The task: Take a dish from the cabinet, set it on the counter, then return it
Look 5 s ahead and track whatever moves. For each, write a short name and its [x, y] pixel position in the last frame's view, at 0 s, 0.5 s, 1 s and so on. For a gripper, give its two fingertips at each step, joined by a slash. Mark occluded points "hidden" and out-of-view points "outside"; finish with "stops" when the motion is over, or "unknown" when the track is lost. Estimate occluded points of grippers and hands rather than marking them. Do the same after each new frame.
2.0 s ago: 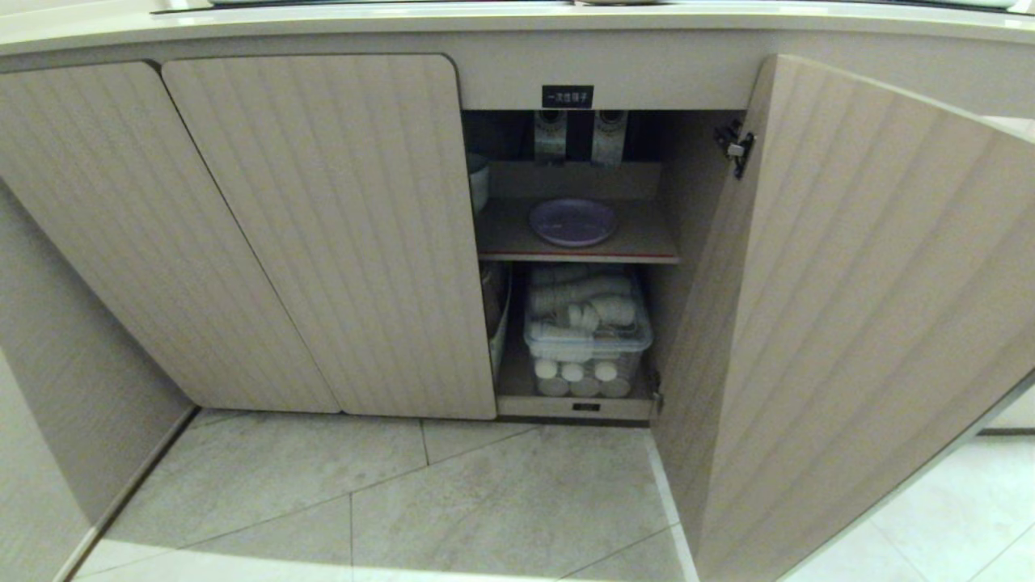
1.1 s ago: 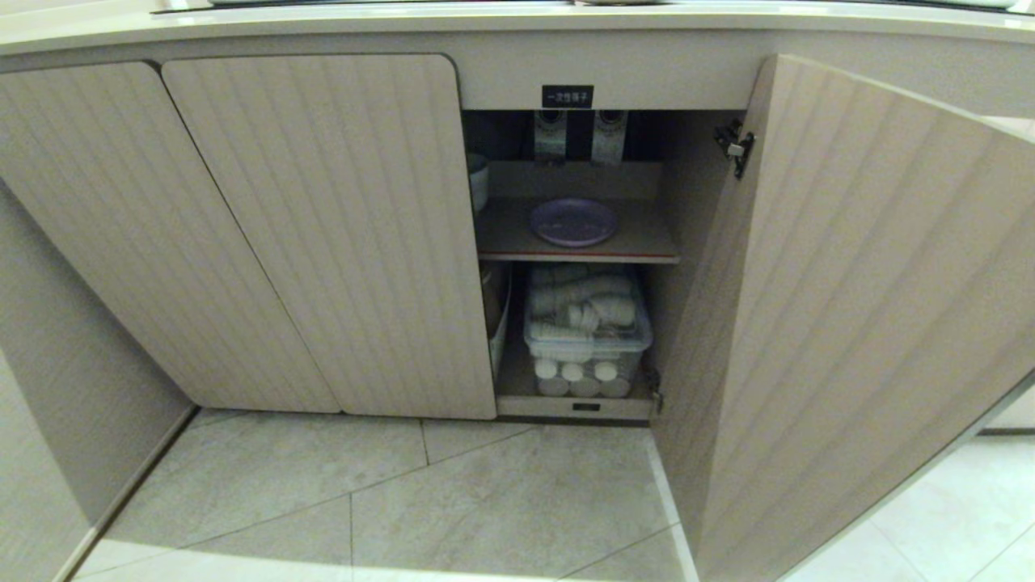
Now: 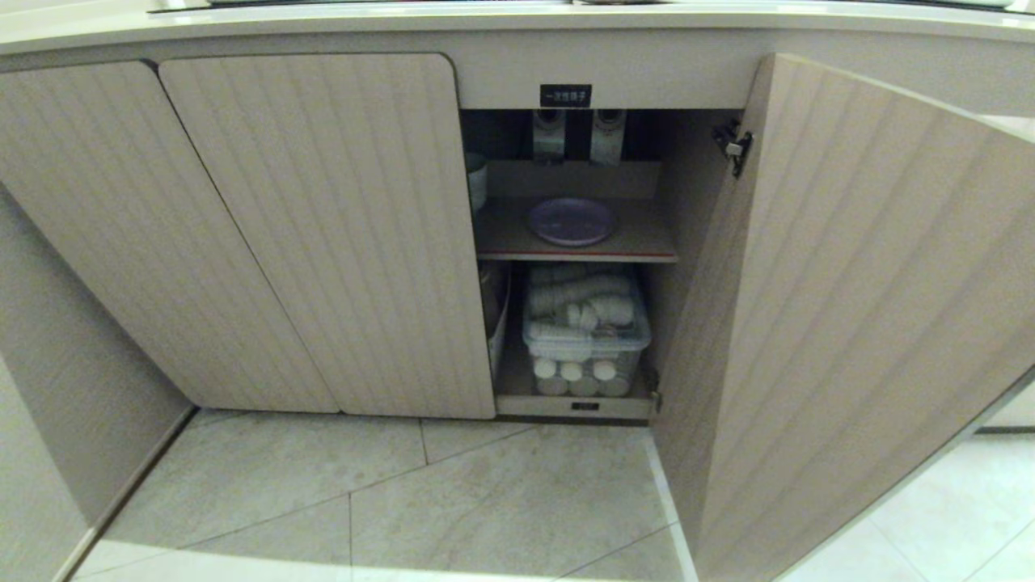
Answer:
purple plate: [572, 222] [581, 222] [620, 222] [636, 222] [639, 222] [639, 222] [643, 230] [653, 250] [667, 279] [682, 309] [687, 320]

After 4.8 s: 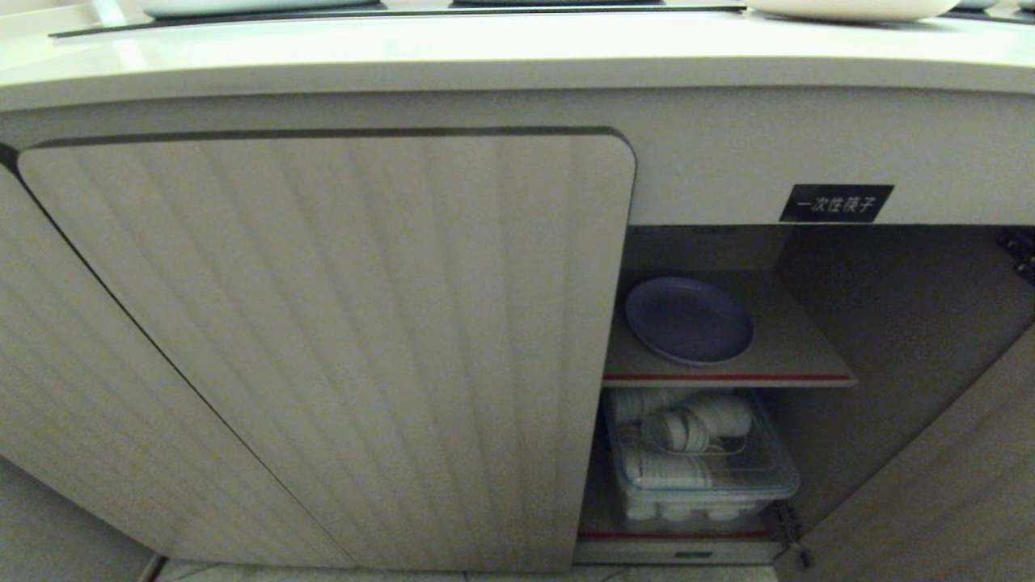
purple plate: [687, 320] [687, 320] [720, 321] [755, 322] [765, 319] stops

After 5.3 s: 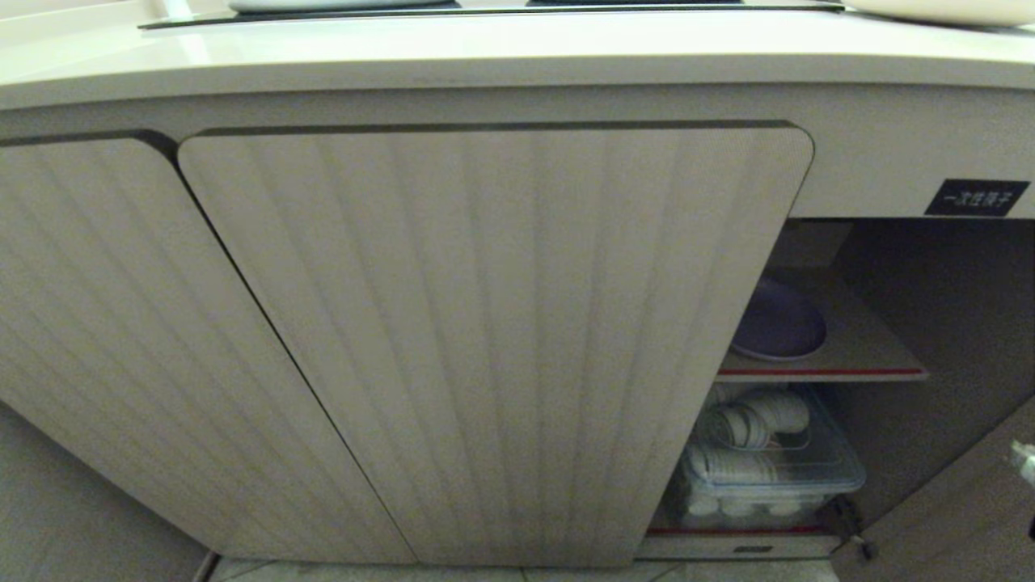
robot's right gripper: [1017, 461]/[1021, 461] [932, 392]/[936, 392] [896, 366]/[899, 366] [862, 336]/[865, 336] [842, 328]/[845, 328] [826, 327]/[829, 327] stops

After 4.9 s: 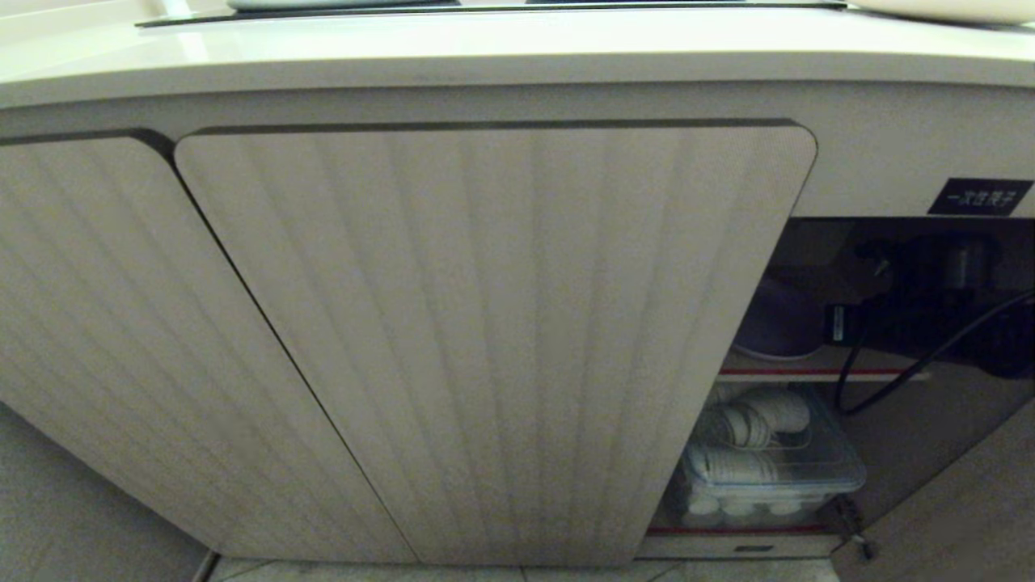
robot's right gripper: [826, 326]/[829, 326] [813, 324]/[841, 325] [800, 326]/[854, 329] [796, 328]/[860, 330] [794, 329]/[861, 332] [793, 328]/[861, 334] [789, 334]/[856, 341] [787, 330]/[853, 337] stops

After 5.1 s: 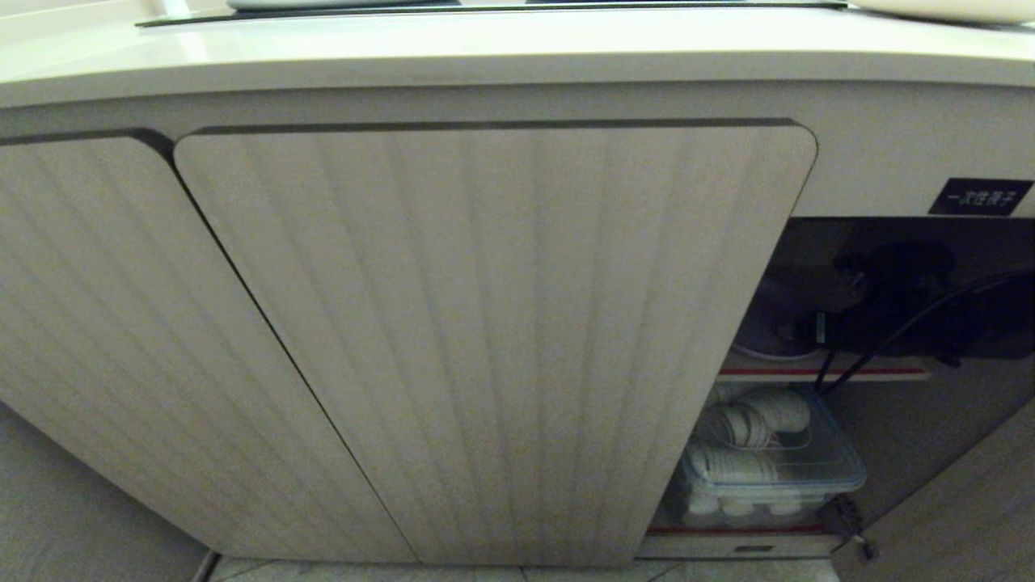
purple plate: [767, 317] [766, 318] [762, 328] [762, 328] [762, 327] [764, 330] [770, 339] [777, 353] [786, 372] [793, 387] [802, 406]
robot's right gripper: [782, 335]/[846, 342] [790, 335]/[836, 339] [811, 333]/[815, 334] [811, 332]/[816, 333] [813, 329]/[818, 329] [819, 331]/[823, 331] [827, 339]/[831, 339] [838, 349]/[843, 349] [852, 363]/[856, 364] [862, 376]/[866, 377] [878, 397]/[882, 398]

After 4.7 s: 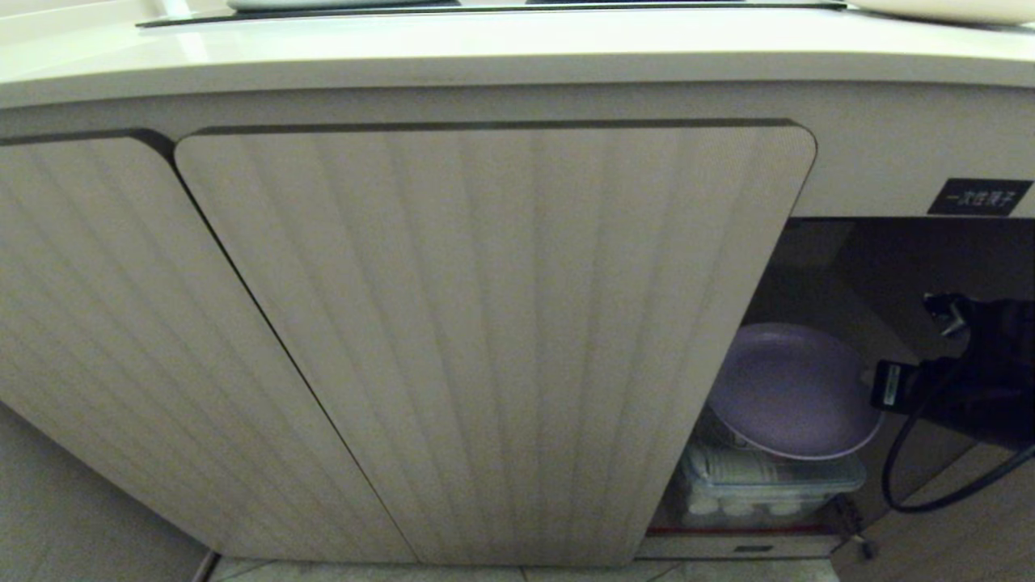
purple plate: [796, 391] [806, 413] [819, 432] [831, 455] [837, 495] [837, 537] [834, 570] [831, 580] [824, 580] [812, 580] [811, 580]
robot's right gripper: [867, 381]/[871, 382] [883, 404]/[888, 405] [899, 424]/[904, 425] [920, 447]/[926, 448] [928, 489]/[934, 490] [929, 534]/[934, 535] [928, 567]/[933, 567] outside outside outside outside

